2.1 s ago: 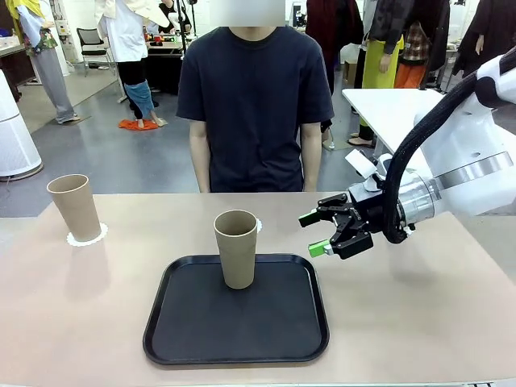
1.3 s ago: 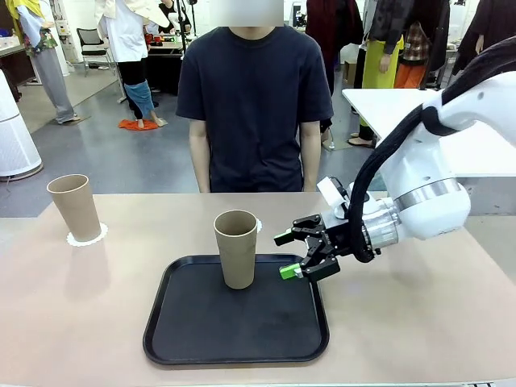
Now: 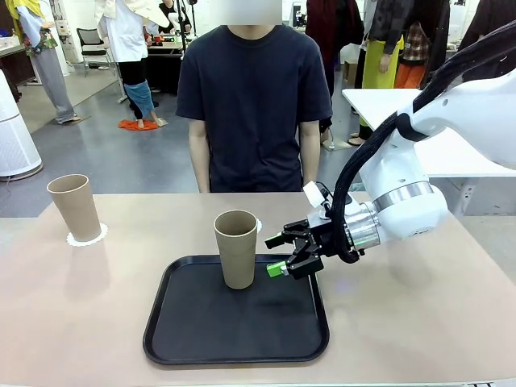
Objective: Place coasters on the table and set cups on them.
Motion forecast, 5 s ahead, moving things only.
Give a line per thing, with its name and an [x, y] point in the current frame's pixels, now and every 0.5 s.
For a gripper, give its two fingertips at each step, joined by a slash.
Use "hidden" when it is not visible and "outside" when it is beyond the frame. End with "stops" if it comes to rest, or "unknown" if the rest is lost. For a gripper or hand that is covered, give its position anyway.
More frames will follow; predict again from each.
tan cup: [236, 248] [236, 248] [236, 248] [236, 248] [236, 248] [236, 248] [236, 248] [234, 242] [232, 216] [235, 192] [239, 169]
robot's right gripper: [266, 246]/[267, 271] [263, 240]/[262, 263] [257, 247]/[255, 270] [251, 249]/[250, 272] [245, 248]/[245, 271] [241, 245]/[241, 269] [231, 248]/[231, 270] [224, 255]/[224, 263] [223, 221]/[223, 240] [222, 159]/[218, 176] [224, 160]/[219, 176]

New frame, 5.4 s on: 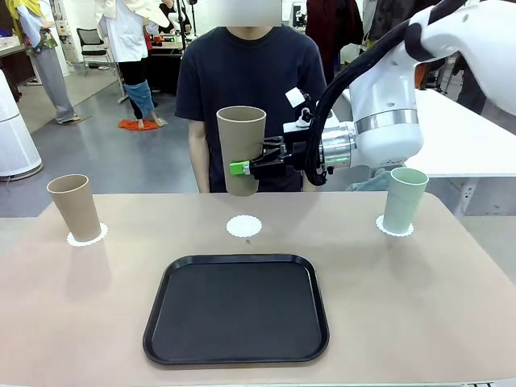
tan cup: [241, 150] [236, 152] [231, 155] [233, 166] [234, 177] [236, 188] [240, 195] [242, 197] stops
robot's right gripper: [232, 155]/[228, 169] [225, 156]/[222, 168] [223, 159]/[221, 172] [225, 161]/[224, 173] [227, 179]/[232, 192] [226, 193]/[233, 207] [231, 199]/[237, 213] stops

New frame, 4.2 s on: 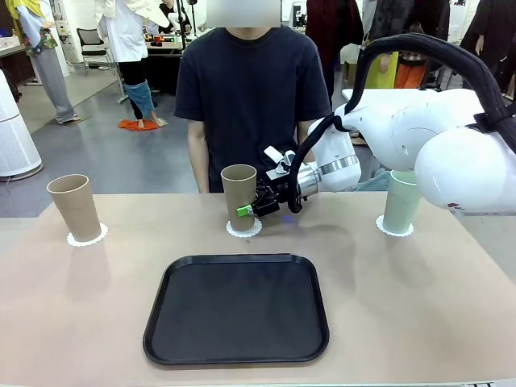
robot's right gripper: [231, 200]/[236, 213] [232, 202]/[237, 214] [233, 202]/[239, 216] [233, 202]/[240, 216] [234, 203]/[241, 217] [238, 205]/[246, 219] [242, 204]/[249, 217] [243, 202]/[249, 216] [247, 199]/[253, 213] [250, 196]/[255, 209] [251, 197]/[257, 210]

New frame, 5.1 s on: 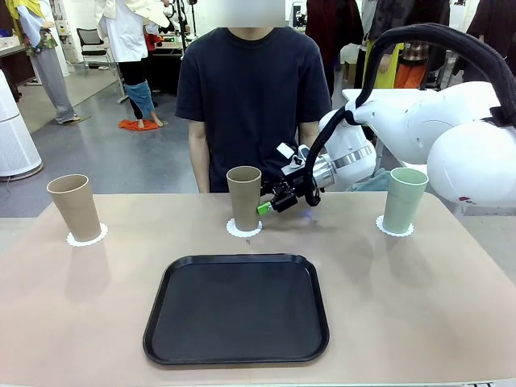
robot's right gripper: [252, 198]/[257, 211] [256, 202]/[263, 213] [277, 187]/[282, 199] [314, 156]/[309, 172] [314, 142]/[304, 159] [328, 134]/[317, 152] [324, 135]/[314, 153] [325, 135]/[314, 153] [374, 129]/[358, 144] [457, 132]/[430, 144] [457, 131]/[430, 143]

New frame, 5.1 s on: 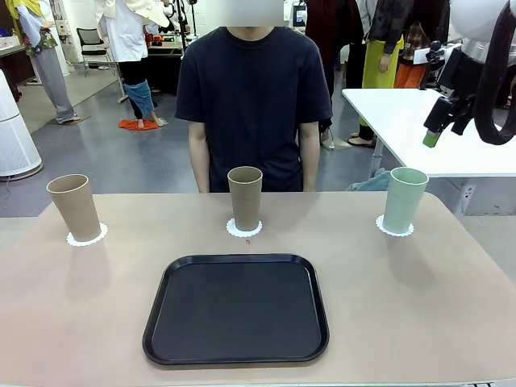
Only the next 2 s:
robot's right gripper: [456, 134]/[429, 145] [513, 169]/[502, 146] outside outside outside

